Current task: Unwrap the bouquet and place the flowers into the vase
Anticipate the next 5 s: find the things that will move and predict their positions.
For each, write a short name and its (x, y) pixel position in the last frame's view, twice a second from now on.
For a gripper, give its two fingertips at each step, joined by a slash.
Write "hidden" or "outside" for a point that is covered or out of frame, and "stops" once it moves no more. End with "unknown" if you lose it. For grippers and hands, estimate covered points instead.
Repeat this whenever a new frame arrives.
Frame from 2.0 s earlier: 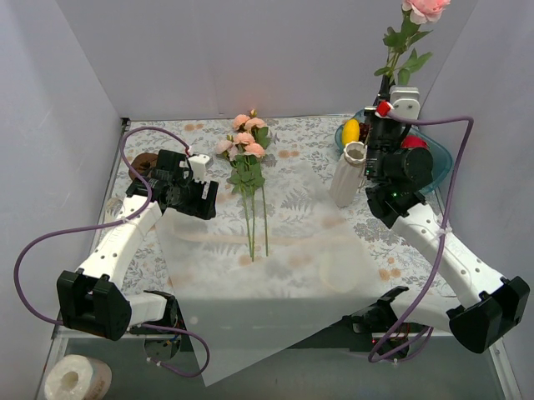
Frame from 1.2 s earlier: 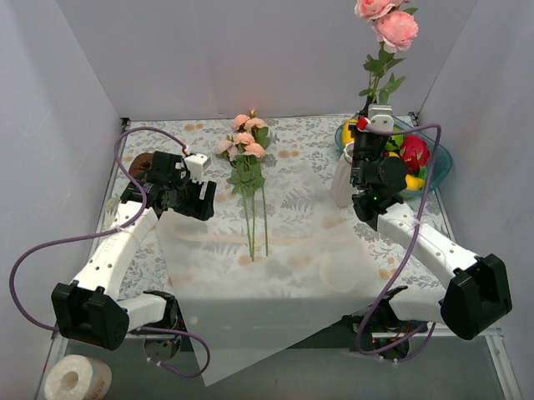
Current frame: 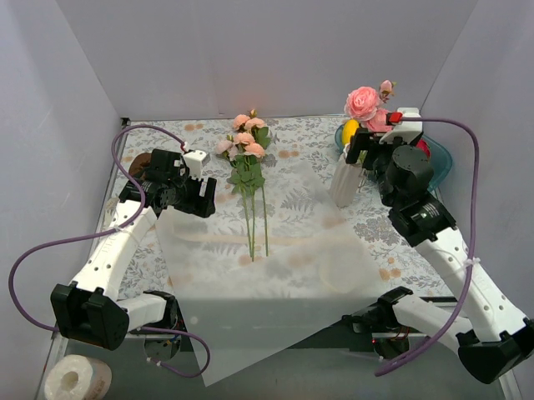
peach rose stem with green bud: (250, 177) (250, 177) (250, 177) (250, 177) (250, 177) (250, 177) (250, 177) (250, 177) (250, 176) (245, 172) (244, 139)
robot's left gripper: (193, 202)/(214, 209) (193, 201)/(215, 208) (194, 202)/(216, 208) (185, 203)/(208, 206) (181, 201)/(207, 205) (182, 201)/(207, 206) (181, 202)/(207, 207) (181, 202)/(206, 208) (180, 205)/(206, 212) (181, 204)/(207, 211) (180, 197)/(206, 203)
robot's right gripper: (355, 136)/(389, 136) (397, 102)/(441, 105) (284, 111)/(317, 96) (247, 187)/(264, 178) (242, 203)/(256, 196) (245, 204)/(256, 199) (251, 197)/(261, 194) (248, 199)/(257, 195) (251, 198)/(256, 197) (254, 196)/(255, 196) (253, 158)/(254, 158)

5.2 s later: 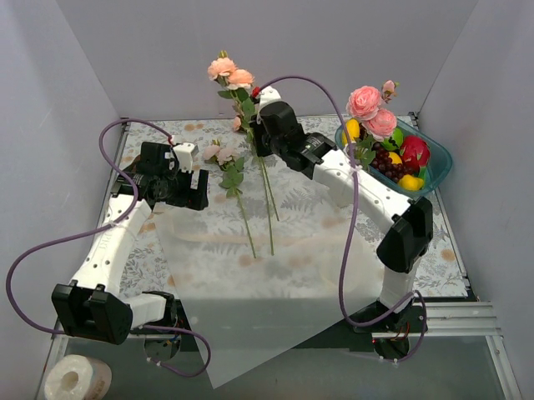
bright pink rose stem: (369, 130) (369, 130) (369, 130) (381, 124) (389, 131) (389, 130) (390, 129) (390, 128) (390, 130) stops
peach rose stem with green bud: (245, 112) (310, 60) (345, 70) (364, 63) (357, 62) (352, 78) (348, 95) (343, 112) stops
robot's left gripper: (181, 197)/(207, 203) (185, 198)/(211, 202) (187, 195)/(212, 199) (187, 195)/(212, 199) (186, 195)/(210, 199) (184, 196)/(209, 199) (184, 196)/(209, 200) (184, 197)/(209, 200) (184, 195)/(209, 198) (181, 186)/(207, 187) (177, 189)/(206, 190)
robot's right gripper: (255, 141)/(256, 140) (326, 94)/(327, 94) (351, 94)/(353, 93) (369, 87)/(370, 86) (360, 87)/(361, 87) (357, 103)/(359, 102) (347, 114)/(357, 112) (345, 116)/(378, 110) (315, 76)/(355, 58) (251, 169)/(275, 151) (253, 173)/(273, 163)

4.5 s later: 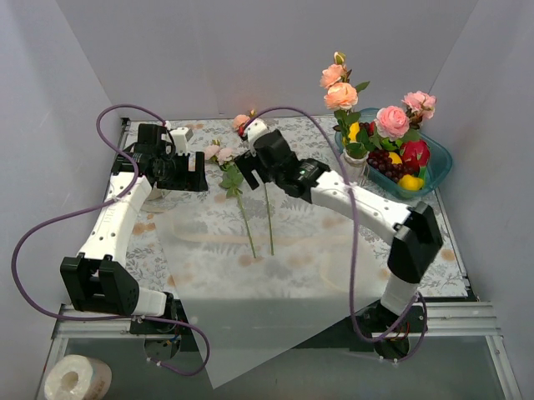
long peach rose stem: (259, 159) (259, 159) (259, 159) (258, 150) (257, 133) (256, 117) (287, 92) (326, 64) (362, 40) (377, 40) (381, 50)
robot's left gripper: (181, 186)/(207, 187) (177, 190)/(206, 191) (177, 196)/(206, 198) (177, 198)/(205, 200) stops
robot's right gripper: (251, 172)/(275, 155) (254, 172)/(273, 162) (255, 178)/(274, 170) (256, 180)/(267, 176) (262, 178)/(262, 178) (265, 153)/(265, 153) (291, 103)/(291, 103) (357, 62)/(357, 62) (367, 66)/(367, 66) (375, 72)/(375, 72) (374, 89)/(374, 89)

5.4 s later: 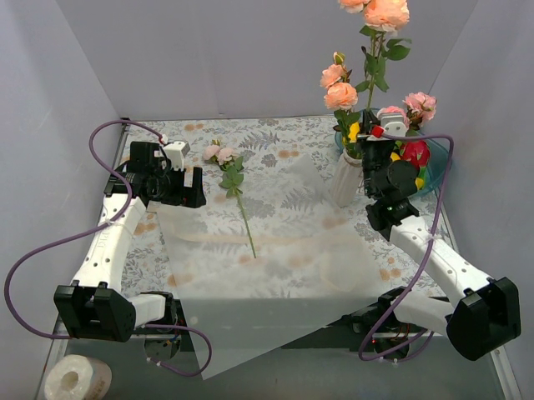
long peach rose stem: (375, 62) (353, 90) (334, 111) stops
pale pink rose stem: (231, 181) (231, 181) (231, 181) (231, 181) (231, 181) (231, 181) (231, 181) (231, 181) (227, 183) (222, 182) (267, 148)
robot's left gripper: (177, 197)/(205, 201) (177, 196)/(205, 199) (178, 196)/(206, 199) (178, 195)/(207, 196) (141, 194)/(169, 185) (136, 197)/(164, 188) (139, 199)/(166, 191) (142, 200)/(168, 192) stops
robot's right gripper: (368, 110)/(368, 110) (347, 124)/(380, 119) (343, 102)/(379, 89) (335, 75)/(372, 40) (204, 180)/(223, 148) (226, 201)/(244, 183) (228, 199)/(244, 185) (232, 201)/(243, 193) (236, 202)/(245, 196) (241, 199)/(241, 199) (224, 149)/(224, 149)

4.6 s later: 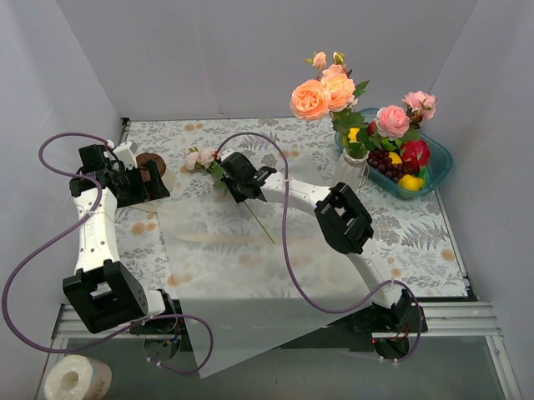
pale pink rose stem: (221, 179) (282, 138) (343, 96) (405, 55) (398, 55) (390, 55) (379, 58) (374, 66) (378, 87) (365, 133) (364, 136)
robot's right gripper: (238, 193)/(238, 193) (218, 141)/(218, 141) (324, 94)/(324, 94) (389, 105)/(389, 105) (401, 83)/(401, 83) (376, 85)/(376, 85) (372, 83)/(372, 83) (371, 101)/(371, 101) (365, 109)/(384, 109) (358, 119)/(394, 116) (347, 146)/(383, 132)

